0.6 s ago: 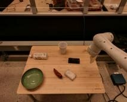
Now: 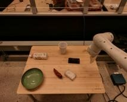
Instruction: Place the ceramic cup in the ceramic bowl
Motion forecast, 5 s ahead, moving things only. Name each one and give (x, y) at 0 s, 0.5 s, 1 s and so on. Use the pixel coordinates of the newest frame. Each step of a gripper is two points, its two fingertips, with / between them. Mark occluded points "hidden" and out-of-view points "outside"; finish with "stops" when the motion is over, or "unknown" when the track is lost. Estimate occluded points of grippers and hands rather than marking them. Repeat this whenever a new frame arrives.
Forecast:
white ceramic cup: (63, 48) (63, 48) (63, 48) (63, 48) (63, 48) (63, 48) (63, 48) (63, 48) (63, 48) (63, 48) (59, 51)
robot's right gripper: (91, 62)/(83, 52) (91, 62)/(83, 52) (91, 62)/(83, 52) (90, 61)/(83, 52) (85, 51)/(77, 42) (79, 49)/(71, 41) (74, 48)/(66, 41) (76, 47)/(68, 39) (74, 48)/(65, 42) (73, 48)/(64, 43) (73, 47)/(64, 42)

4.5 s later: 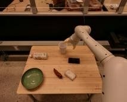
white ceramic cup: (63, 48) (59, 51) (56, 54) (52, 58) (48, 61) (45, 64) (41, 68) (37, 71) (34, 74) (33, 76) (31, 76)
robot's right gripper: (73, 48)/(64, 43) (73, 47)/(64, 42) (72, 48)/(63, 43) (69, 50)/(63, 47) (65, 50)/(63, 49) (57, 49)/(55, 48) (53, 56)/(50, 56) (46, 64)/(42, 64) (41, 71)/(38, 71) (41, 72)/(33, 73) (42, 72)/(30, 73)

